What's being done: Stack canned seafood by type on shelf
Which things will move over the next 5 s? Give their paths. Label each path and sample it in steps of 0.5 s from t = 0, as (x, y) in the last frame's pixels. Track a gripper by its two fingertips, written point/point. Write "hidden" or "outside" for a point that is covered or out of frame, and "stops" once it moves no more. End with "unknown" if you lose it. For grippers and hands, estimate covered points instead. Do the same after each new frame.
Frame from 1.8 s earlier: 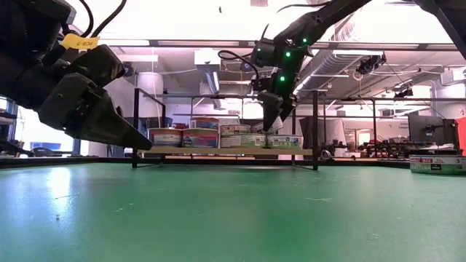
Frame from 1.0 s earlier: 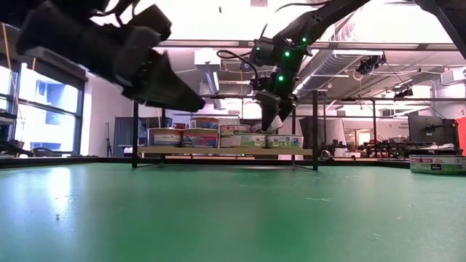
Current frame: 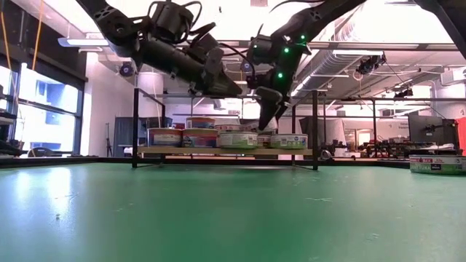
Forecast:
green tuna can: (261, 126) (258, 126) (258, 126) (259, 127) (258, 127) (257, 128) (256, 129) (257, 129) (260, 130) (262, 130) (269, 131)
green tuna can: (260, 141) (258, 141) (258, 141) (258, 141) (258, 141) (258, 141) (258, 141) (259, 141) (261, 142) (263, 142) (269, 142)
robot's left gripper: (237, 95)/(241, 92) (237, 101)/(241, 99) (247, 112)/(249, 111) (255, 117)/(256, 117) (253, 119)/(254, 119) (253, 121)/(253, 121) (252, 123)/(252, 123) (258, 99)/(258, 99) (214, 47)/(214, 47) (181, 61)/(181, 61) (180, 63)/(180, 63)
robot's right gripper: (261, 128)/(269, 127) (257, 127)/(265, 125) (258, 127)/(266, 126) (261, 129)/(268, 127) (259, 127)/(262, 126) (260, 128)/(262, 126) (265, 124)/(267, 121) (264, 102)/(269, 102) (247, 112)/(251, 112) (254, 128)/(255, 128) (271, 131)/(271, 130)

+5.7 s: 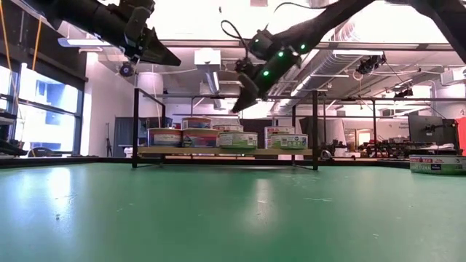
green tuna can: (238, 140) (238, 140) (238, 140) (241, 141) (245, 141) (248, 141) stops
green tuna can: (228, 131) (228, 131) (245, 132) (248, 132) stops
robot's right gripper: (234, 111)/(234, 111) (229, 124)/(229, 124) (247, 129)/(247, 129) (248, 122)/(248, 122) (232, 124)/(232, 124) (244, 137)/(244, 137) (250, 130)/(250, 130) (284, 125)/(284, 125) (282, 136)/(282, 136) (277, 136)/(277, 136) (273, 131)/(273, 131)

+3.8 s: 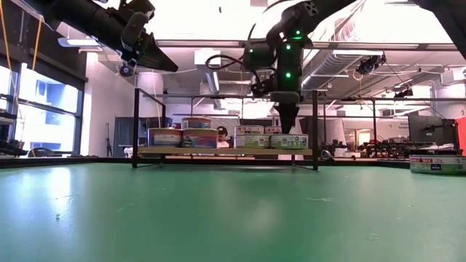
blue salmon can: (196, 124) (196, 124) (196, 124) (196, 124) (196, 124) (196, 124) (196, 124) (201, 124) (213, 124) stops
robot's left gripper: (177, 69)/(177, 69) (177, 69)/(177, 69) (177, 69)/(177, 69) (177, 69)/(177, 69) (177, 69)/(177, 69) (167, 55)/(167, 55) (198, 96)/(198, 96) (205, 123)/(205, 123) (220, 120)/(220, 120) (205, 72)/(205, 72) (139, 93)/(139, 93)
robot's right gripper: (285, 136)/(285, 136) (280, 136)/(280, 136) (274, 135)/(274, 135) (249, 124)/(249, 124) (248, 134)/(248, 134) (225, 103)/(225, 103) (268, 84)/(268, 84) (305, 60)/(305, 60) (303, 55)/(303, 55) (303, 55)/(303, 55) (298, 63)/(298, 63)

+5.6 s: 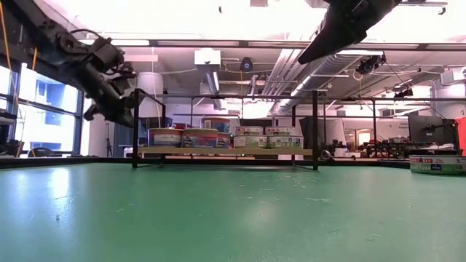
blue salmon can: (200, 138) (200, 138) (203, 138) (208, 138) stops
red and blue can: (165, 138) (165, 138) (168, 138) (174, 138) stops
robot's left gripper: (134, 126)/(134, 126) (135, 131)/(135, 131) (147, 142)/(147, 142) (161, 148)/(161, 148) (167, 140)/(167, 140) (168, 139)/(168, 139) (172, 134)/(172, 134) (148, 133)/(148, 133) (139, 67)/(139, 67) (182, 90)/(182, 90) (190, 123)/(190, 123)
robot's right gripper: (299, 61)/(299, 61) (302, 57)/(302, 57) (301, 57)/(301, 57) (301, 56)/(301, 56) (301, 56)/(301, 56) (301, 56)/(301, 56) (301, 56)/(301, 56) (301, 57)/(301, 57) (301, 57)/(301, 57) (296, 51)/(296, 51) (300, 56)/(300, 56)

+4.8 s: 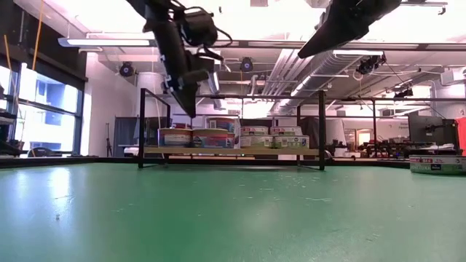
green tuna can: (439, 164) (439, 164) (439, 164) (439, 164) (439, 164) (439, 164) (439, 164) (439, 164) (424, 165) (401, 165) (378, 165)
blue salmon can: (210, 138) (210, 138) (212, 138) (216, 138) (220, 138) stops
robot's left gripper: (192, 116)/(192, 116) (187, 126)/(187, 126) (195, 132)/(195, 132) (192, 118)/(192, 118) (176, 48)/(176, 48) (70, 20)/(70, 20) (98, 69)/(98, 69) (176, 127)/(176, 127) (206, 120)/(206, 120) stops
robot's right gripper: (300, 55)/(300, 55) (300, 56)/(300, 56) (301, 56)/(301, 56) (287, 66)/(287, 66) (230, 103)/(230, 103) (270, 94)/(270, 94) (332, 48)/(332, 49) outside/(439, 66) (417, 123)/(419, 116) (427, 147)/(427, 146) (388, 159)/(388, 159)

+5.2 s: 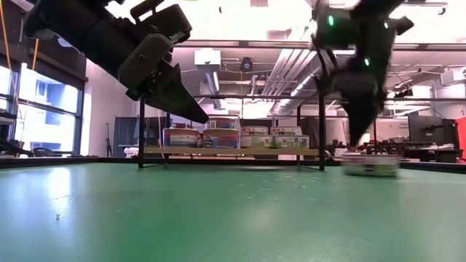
green tuna can: (371, 165) (349, 166) (318, 166) (246, 166) (229, 166) (226, 166) (222, 166) (218, 165) (214, 165) (218, 165) (223, 165)
robot's left gripper: (205, 120)/(205, 120) (204, 119)/(204, 119) (207, 120)/(207, 120) (207, 119)/(207, 119) (186, 103)/(186, 103) (174, 140)/(174, 140) (186, 159)/(186, 159) (206, 170)/(206, 170) (190, 170)/(190, 170) (187, 165)/(187, 165) (200, 166)/(200, 166)
robot's right gripper: (356, 148)/(356, 148) (323, 111)/(322, 111) (331, 148)/(332, 147) (245, 152)/(249, 152) (249, 77)/(251, 82) (306, 124)/(294, 129) (252, 172)/(245, 166) (232, 169)/(231, 165) (238, 173)/(238, 170) (236, 173)/(237, 170) (221, 170)/(226, 164)

